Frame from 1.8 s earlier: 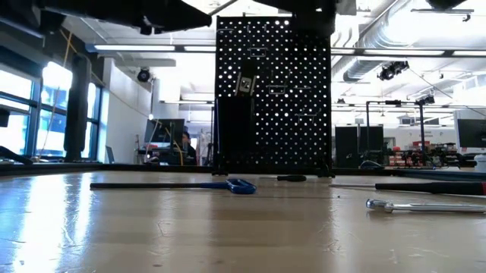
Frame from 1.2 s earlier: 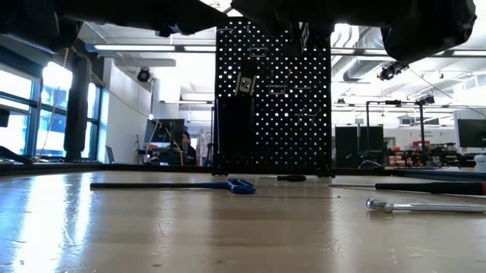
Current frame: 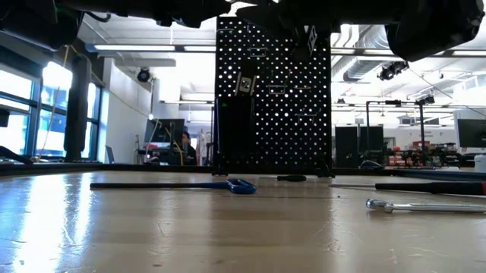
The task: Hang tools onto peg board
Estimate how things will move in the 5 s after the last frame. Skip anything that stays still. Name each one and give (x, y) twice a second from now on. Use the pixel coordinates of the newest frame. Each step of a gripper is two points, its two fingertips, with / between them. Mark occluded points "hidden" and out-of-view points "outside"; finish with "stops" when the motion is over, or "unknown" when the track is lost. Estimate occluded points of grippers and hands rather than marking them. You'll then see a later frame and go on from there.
small silver wrench: (240, 2) (240, 1) hidden hidden hidden hidden hidden (232, 2) (235, 4) (236, 7) (234, 10)
robot's left gripper: (221, 5)/(229, 6) outside outside (223, 3)/(230, 3) (224, 6)/(231, 5) (225, 8)/(232, 8) (225, 8)/(233, 9) (232, 14)/(237, 11) (243, 17)/(244, 13) (245, 14)/(245, 14) (243, 26)/(243, 26)
robot's right gripper: outside/(237, 12) outside/(237, 10) outside/(231, 3) outside/(229, 0) (228, 0)/(230, 4) (230, 4)/(230, 5) (230, 5)/(230, 5) (232, 4)/(232, 4) (228, 3)/(228, 3) (226, 1)/(227, 2) (213, 13)/(218, 19)

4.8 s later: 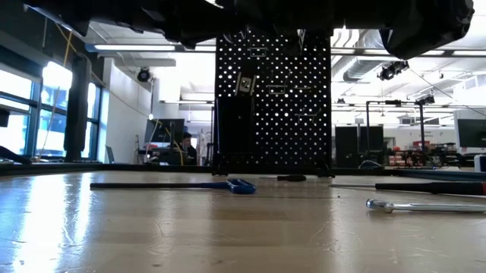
small silver wrench: (233, 10) (235, 10) (260, 9) (279, 28) (298, 48) (312, 62) (330, 48) (332, 55) (320, 76) (309, 83) (302, 91)
robot's left gripper: (244, 19)/(244, 19) (244, 22)/(244, 21) (223, 39)/(218, 30) (215, 56)/(208, 47) (221, 62)/(213, 53) (222, 59)/(215, 49) (222, 60)/(216, 49) (223, 59)/(217, 49) (227, 66)/(224, 57) (228, 68)/(224, 59) (227, 69)/(223, 61)
robot's right gripper: (218, 8)/(223, 16) (219, 6)/(220, 7) (249, 14)/(249, 15) (299, 48)/(299, 48) (302, 70)/(302, 70) (308, 72)/(308, 72) (324, 56)/(324, 56) (330, 77)/(330, 77) (309, 89)/(309, 89) (297, 97)/(297, 97) (292, 103)/(292, 103)

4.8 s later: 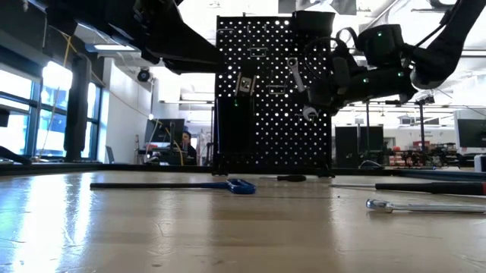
small silver wrench: (301, 89) (302, 93) (298, 91) (299, 97) (294, 101) (286, 105) (281, 105) (288, 105) (294, 105) hidden hidden
large silver wrench: (443, 208) (443, 208) (443, 208) (443, 208) (443, 208) (443, 208) (443, 208) (443, 208) (443, 208) (443, 208) (454, 206)
robot's left gripper: (227, 68)/(224, 60) (228, 68)/(224, 60) (229, 66)/(225, 57) (229, 65)/(226, 56) (229, 65)/(226, 56) (229, 65)/(224, 55) (220, 73)/(213, 63) (235, 111)/(224, 100) (308, 157)/(302, 158) (369, 177)/(380, 190) (386, 172)/(389, 175)
robot's right gripper: (291, 100)/(291, 100) (293, 104)/(293, 104) (288, 102)/(288, 102) (290, 108)/(290, 108) (292, 112)/(292, 114) (289, 106)/(294, 112) (310, 91)/(314, 97) (352, 62)/(344, 80) (439, 105)/(408, 121) (472, 169)/(443, 161) outside

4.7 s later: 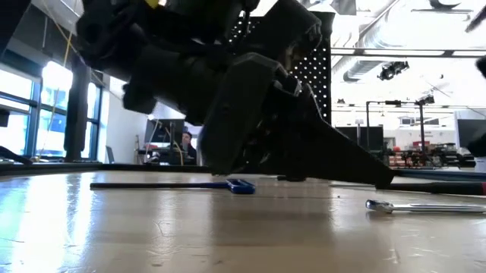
large silver wrench: (443, 208) (462, 204) (471, 201) (470, 200) (469, 200) (468, 201) (467, 201) (455, 170) (442, 131) (407, 91) (371, 84)
robot's left gripper: (380, 169)/(390, 176) (392, 194)/(393, 196) (410, 234)/(410, 234) (406, 242)/(406, 242) (407, 243)/(407, 243) (407, 244)/(407, 244) (406, 243)/(406, 243) (405, 199)/(408, 202) (388, 106)/(399, 92) (378, 105)/(378, 75) (368, 110)/(367, 79)
robot's right gripper: outside/(474, 153) outside outside outside outside/(480, 196) outside/(471, 213) outside (478, 186)/(472, 184) (457, 144)/(452, 143) (420, 95)/(415, 95) (386, 91)/(382, 91)

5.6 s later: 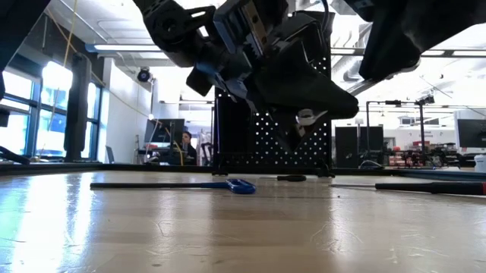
large silver wrench: (355, 90) (341, 106) (326, 122) (295, 110) (281, 88) (271, 77) (272, 78) (272, 77) (267, 77) (261, 78) (256, 78)
robot's left gripper: (355, 102)/(355, 100) (335, 131)/(335, 130) (305, 144)/(305, 144) (271, 130)/(271, 130) (257, 90)/(257, 90) (249, 94)/(249, 94) (247, 98)/(247, 98) (246, 97)/(246, 97) (248, 94)/(248, 93) (238, 95)/(238, 95) (231, 98)/(231, 98)
robot's right gripper: (368, 81)/(364, 80) (383, 82)/(366, 79) (359, 48)/(339, 58) (367, 10)/(349, 22) (317, 32)/(316, 42) (298, 35)/(301, 47) (318, 29)/(321, 39) (286, 67)/(291, 73) (269, 116)/(273, 116) (253, 101)/(256, 103) (246, 91)/(247, 92)

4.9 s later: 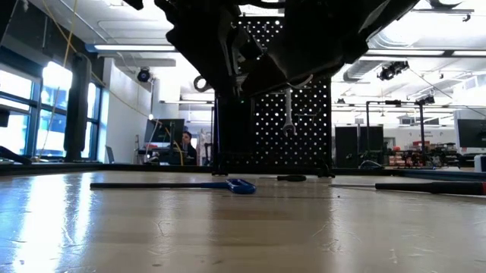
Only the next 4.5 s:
large silver wrench: (256, 78) (259, 82) (275, 86) (292, 80) hidden hidden hidden hidden hidden hidden
robot's left gripper: (231, 98)/(231, 98) (234, 96)/(234, 96) (245, 95)/(234, 88) (250, 59)/(238, 48) outside outside outside outside outside outside
robot's right gripper: (246, 91)/(249, 93) (251, 100)/(252, 100) (270, 107)/(270, 107) (309, 61)/(309, 61) outside outside outside outside outside outside

